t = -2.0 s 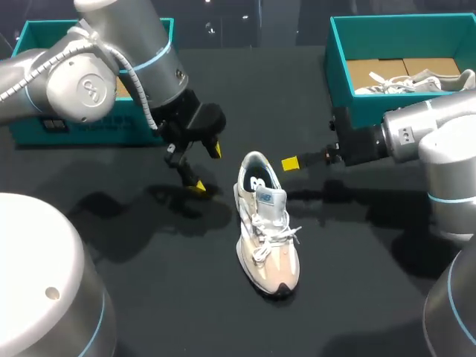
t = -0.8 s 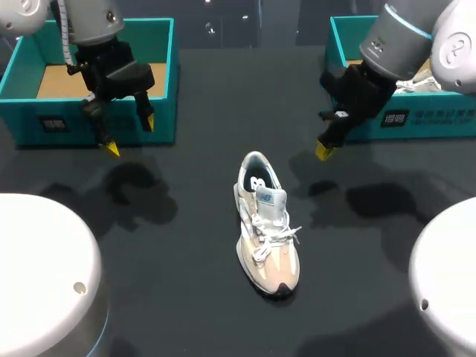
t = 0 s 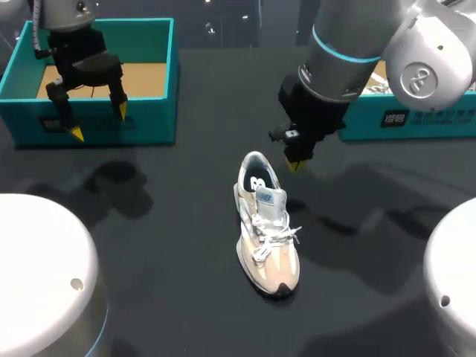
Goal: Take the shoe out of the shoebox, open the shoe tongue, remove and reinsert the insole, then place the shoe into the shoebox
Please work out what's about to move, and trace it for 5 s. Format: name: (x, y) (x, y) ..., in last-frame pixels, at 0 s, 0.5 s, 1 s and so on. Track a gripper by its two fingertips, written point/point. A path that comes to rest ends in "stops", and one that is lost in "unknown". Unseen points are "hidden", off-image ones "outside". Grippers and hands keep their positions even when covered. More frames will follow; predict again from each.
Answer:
robot's left gripper: (116, 120)/(81, 139) (100, 114)/(63, 133) stops
robot's right gripper: (289, 170)/(290, 170) (276, 176)/(276, 176) (259, 174)/(259, 174) (252, 173)/(252, 173) (258, 180)/(258, 180) (263, 188)/(263, 188) (268, 188)/(268, 188) (268, 199)/(268, 199) (255, 187)/(255, 187) (255, 193)/(255, 193) (257, 194)/(257, 194)

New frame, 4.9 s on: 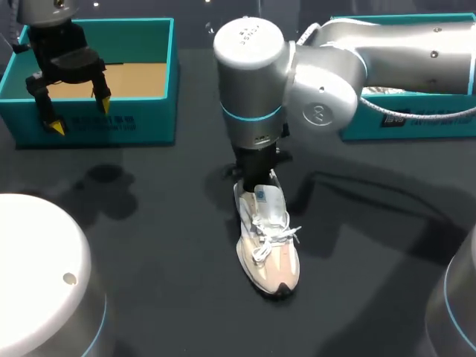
robot's right gripper: (257, 197)/(257, 197) (258, 195)/(264, 193) (251, 199)/(269, 195) (242, 204)/(280, 194) (246, 204)/(282, 196) (247, 208)/(286, 200) (247, 209)/(285, 203) (249, 220)/(291, 214) (265, 240)/(299, 238) (277, 236)/(293, 235) (259, 217)/(270, 214)

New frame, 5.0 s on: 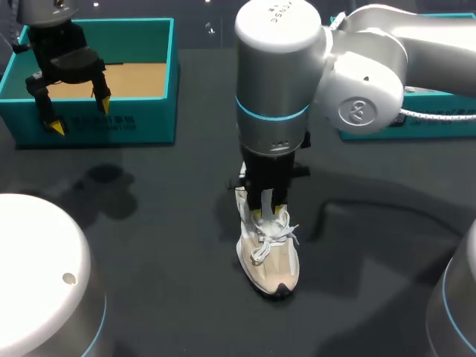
robot's right gripper: (259, 217)/(270, 214) (259, 212)/(262, 212) (263, 208)/(269, 206) (263, 212)/(266, 212) (256, 205)/(266, 202) (255, 197)/(268, 191) (235, 191)/(261, 163) (245, 186)/(253, 149) (242, 176)/(241, 139) (244, 171)/(241, 145) (253, 172)/(250, 148)

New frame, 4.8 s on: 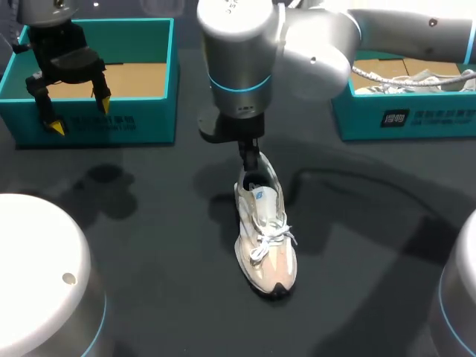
white and beige sneaker: (265, 226) (265, 226) (265, 226) (267, 224) (275, 211) (286, 192) (302, 169) (337, 133) (377, 93) (419, 51) (439, 29)
robot's right gripper: (250, 171)/(247, 146) (254, 174)/(251, 152) (256, 178)/(253, 159) (254, 177)/(252, 168) (261, 165)/(260, 159) (278, 139)/(278, 133) (293, 118)/(293, 112) (337, 56)/(336, 50) (346, 49)/(346, 42) outside outside

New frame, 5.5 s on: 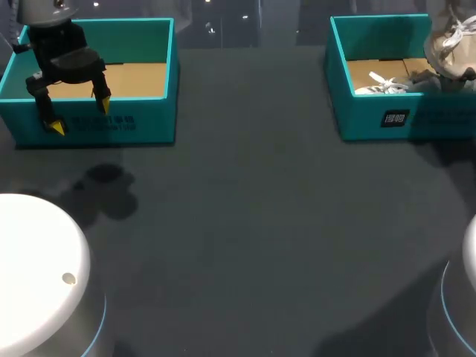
white and beige sneaker: (454, 19) (445, 15) (435, 11) (425, 13) (419, 19) (418, 25) (416, 32) (411, 38) (406, 45) (403, 52) (402, 56)
robot's right gripper: outside outside outside outside outside outside (474, 11)/outside (470, 24)/outside (459, 34)/(466, 32) (452, 41)/(458, 39) (449, 49)/(456, 48)

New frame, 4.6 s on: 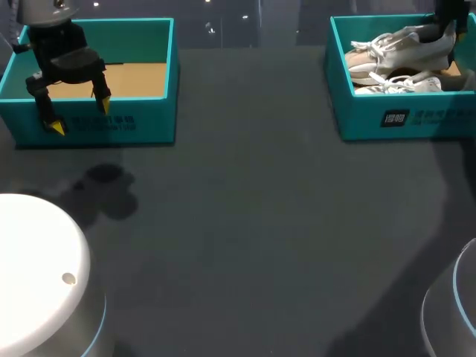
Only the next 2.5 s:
robot's left gripper: (100, 115)/(63, 133) (100, 115)/(63, 133) (100, 115)/(63, 133) (100, 115)/(63, 133) (100, 115)/(63, 133) (90, 104)/(58, 127)
robot's right gripper: (450, 44)/(456, 42) (449, 51)/(455, 49) (450, 56)/(456, 55) (441, 55)/(460, 50) (431, 44)/(464, 34) (425, 36)/(459, 23)

